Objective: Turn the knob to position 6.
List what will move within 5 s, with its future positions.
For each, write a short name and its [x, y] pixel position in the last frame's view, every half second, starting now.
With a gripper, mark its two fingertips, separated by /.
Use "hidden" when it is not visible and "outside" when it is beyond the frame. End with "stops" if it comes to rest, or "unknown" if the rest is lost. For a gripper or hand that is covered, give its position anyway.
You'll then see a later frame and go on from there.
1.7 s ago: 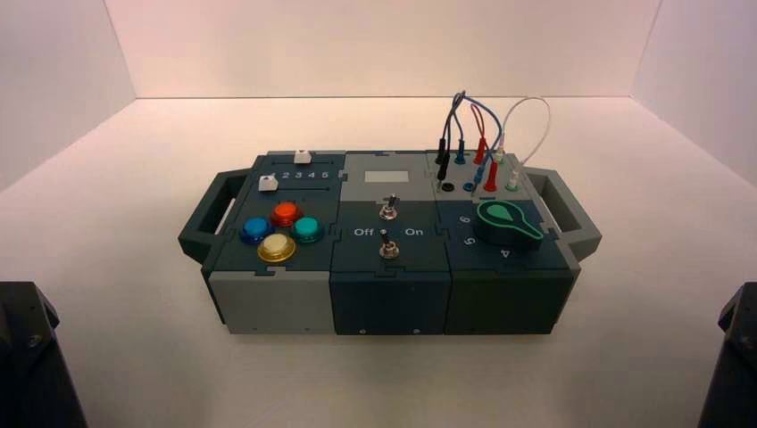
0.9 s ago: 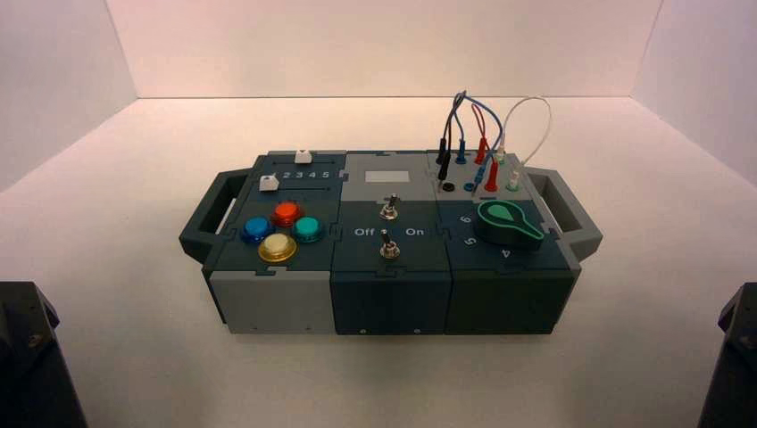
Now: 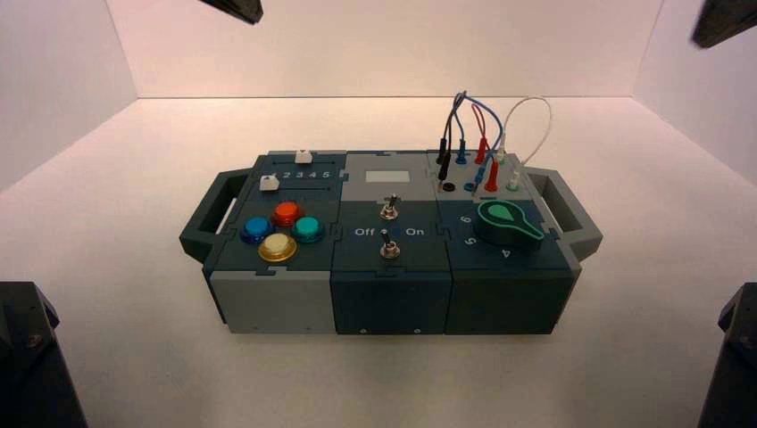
left gripper: [253, 24]/[260, 18] [283, 52]/[292, 45] [314, 80]/[323, 73] [344, 109]/[355, 100] [338, 109]/[349, 101] [337, 109]/[349, 100] [337, 108]/[349, 100] [328, 105]/[339, 96] [324, 112]/[336, 103] stops
right gripper: [694, 41]/[704, 47] [667, 77]/[677, 83] [641, 113]/[650, 118] [614, 149]/[623, 154] [593, 175]/[603, 180] [576, 202]/[584, 206] [558, 225]/[565, 227] [545, 222]/[552, 224] [539, 227]/[546, 229] [532, 232]/[539, 234] [524, 238]/[531, 239]

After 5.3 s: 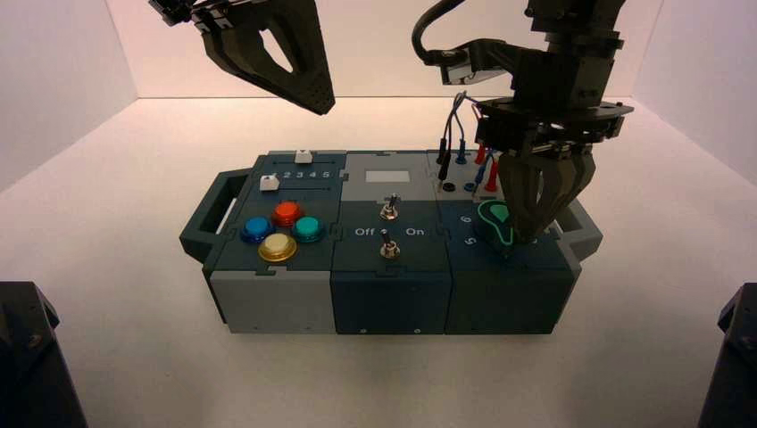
left gripper: [322, 115]/[334, 105] [320, 113]/[332, 104] [319, 111]/[331, 102] [317, 111]/[329, 103] [315, 113]/[327, 105] [311, 117]/[323, 108] [306, 117]/[318, 109] [305, 119]/[316, 111] stops
right gripper: [519, 241]/[526, 242] [512, 245]/[519, 246] [505, 248]/[513, 249] [500, 248]/[507, 249] [492, 246]/[499, 248] [477, 247]/[484, 248] [466, 240]/[473, 241] [461, 238]/[468, 239] [456, 236]/[463, 237] [451, 233]/[458, 234] [447, 231]/[454, 232]

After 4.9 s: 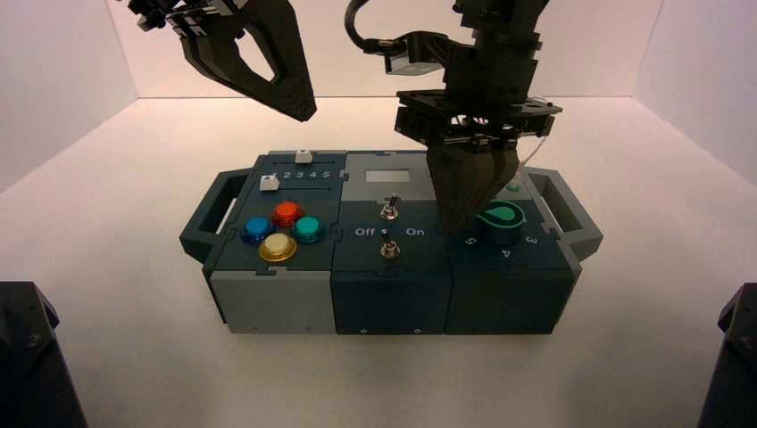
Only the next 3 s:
left gripper: [302, 121]/[313, 112] [299, 123]/[310, 114] [296, 125]/[307, 116] [295, 123]/[306, 115] [294, 124]/[305, 115] [283, 121]/[294, 113] [265, 116]/[275, 107]
right gripper: [447, 231]/[454, 232] [448, 232]/[455, 233] [446, 231]/[453, 232] [445, 221]/[452, 222] [442, 213]/[449, 214] [452, 209]/[459, 211] [473, 208]/[480, 209]

